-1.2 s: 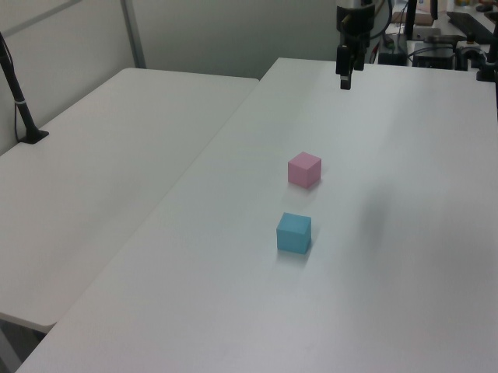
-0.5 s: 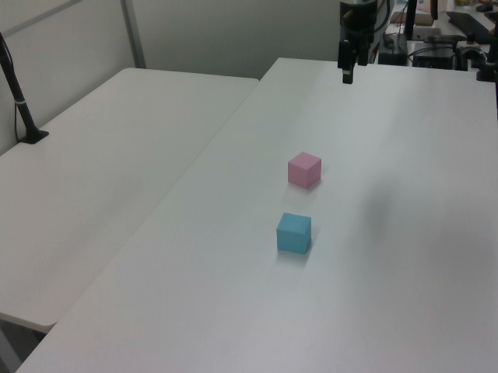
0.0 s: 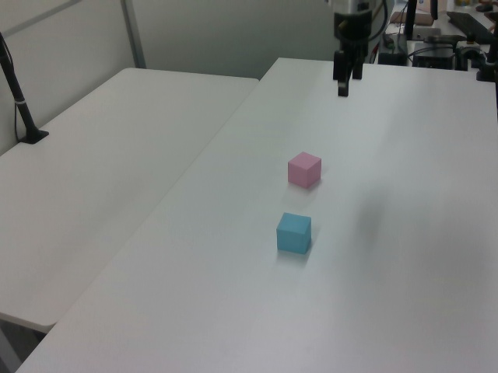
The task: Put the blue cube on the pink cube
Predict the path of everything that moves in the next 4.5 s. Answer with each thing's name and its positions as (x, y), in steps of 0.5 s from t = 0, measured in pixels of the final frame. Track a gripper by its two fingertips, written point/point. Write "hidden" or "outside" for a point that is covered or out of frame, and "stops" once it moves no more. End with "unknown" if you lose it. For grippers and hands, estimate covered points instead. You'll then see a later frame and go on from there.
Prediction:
blue cube: (294, 233) (294, 233) (294, 233) (295, 234) (294, 235) (292, 218) (299, 167) (307, 137) (308, 146) (310, 150)
gripper: (356, 82)/(343, 98) (329, 152)/(316, 173) (310, 204)/(296, 228) (302, 201)/(286, 225) (305, 218)/(292, 243) (299, 215)/(292, 229) (306, 144)/(299, 155) (315, 130)/(310, 140) (315, 136)/(310, 147) (317, 132)/(307, 151)

